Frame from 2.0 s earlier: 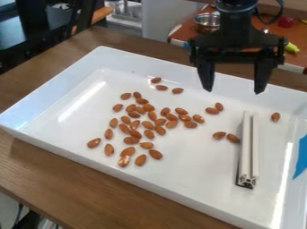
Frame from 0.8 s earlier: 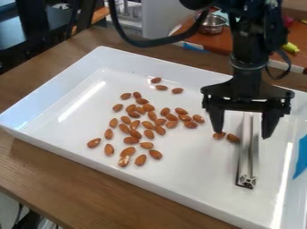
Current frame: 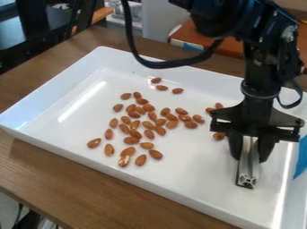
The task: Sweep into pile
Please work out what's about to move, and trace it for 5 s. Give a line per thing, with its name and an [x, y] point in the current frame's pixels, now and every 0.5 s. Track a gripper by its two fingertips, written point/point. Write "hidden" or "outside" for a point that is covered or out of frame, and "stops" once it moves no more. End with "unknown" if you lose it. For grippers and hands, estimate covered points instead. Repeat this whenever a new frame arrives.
aluminium bar: [248, 149] [228, 140] [182, 127] [143, 119] [106, 111] [91, 107] [121, 110] [153, 136] [148, 148] [127, 137] [98, 122]
brown almonds: [153, 121] [151, 121] [144, 119] [128, 117] [103, 111] [91, 108] [92, 108] [92, 109] [91, 108] [89, 106] [85, 105]
black robot gripper: [237, 159]/[261, 163] [217, 148]/[240, 151] [171, 132]/[193, 137] [133, 125]/[153, 130] [96, 112]/[114, 119] [80, 108]/[99, 114] [113, 111]/[133, 115] [143, 138]/[165, 144] [138, 149]/[159, 156] [120, 137]/[138, 145] [91, 122]/[107, 131]

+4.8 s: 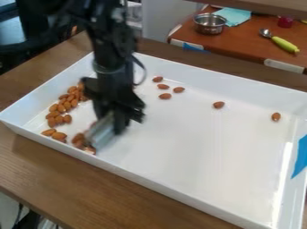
aluminium bar: [108, 126] [84, 116] [83, 117] [170, 111] [214, 96] [250, 95] [276, 114] [283, 133] [241, 124] [190, 109] [132, 96]
brown almonds: [87, 105] [83, 104] [80, 104] [81, 104] [81, 104] [81, 104] [81, 104] [81, 104] [80, 104] [78, 103] [73, 102]
black robot gripper: [102, 125]/[119, 134] [74, 118]/[90, 127] [75, 117]/[93, 124] [160, 115]/[180, 120] [203, 102]/[225, 106] [238, 101]/[261, 105] [262, 120]/[286, 125] [269, 139]/[293, 145] [229, 127]/[251, 133] [180, 109]/[199, 115] [122, 96]/[139, 101]

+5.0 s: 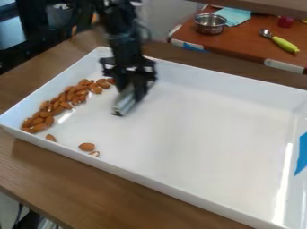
aluminium bar: [132, 96] [95, 92] [102, 55] [109, 109] [115, 141] [120, 138] [125, 135] [128, 132] [108, 121] [81, 113] [88, 101]
brown almonds: [73, 102] [70, 99] [71, 99] [71, 99] [71, 99] [72, 98] [73, 97] [74, 96] [74, 96] [70, 96] [68, 97]
black robot gripper: [122, 96]/[139, 101] [86, 92]/[102, 98] [91, 55]/[110, 62] [98, 110]/[117, 119] [105, 142]/[124, 152] [109, 139]/[129, 149] [114, 137]/[133, 145] [117, 135]/[136, 142] [98, 123]/[117, 131] [70, 114]/[87, 122] [77, 101]/[95, 108]

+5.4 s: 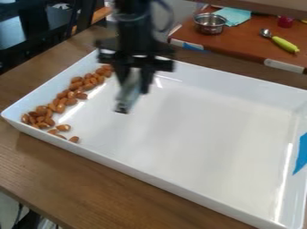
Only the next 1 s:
aluminium bar: [132, 87] [211, 112] [254, 143]
black robot gripper: [122, 87]/[144, 93] [199, 114]/[223, 121] [232, 139]/[265, 152]

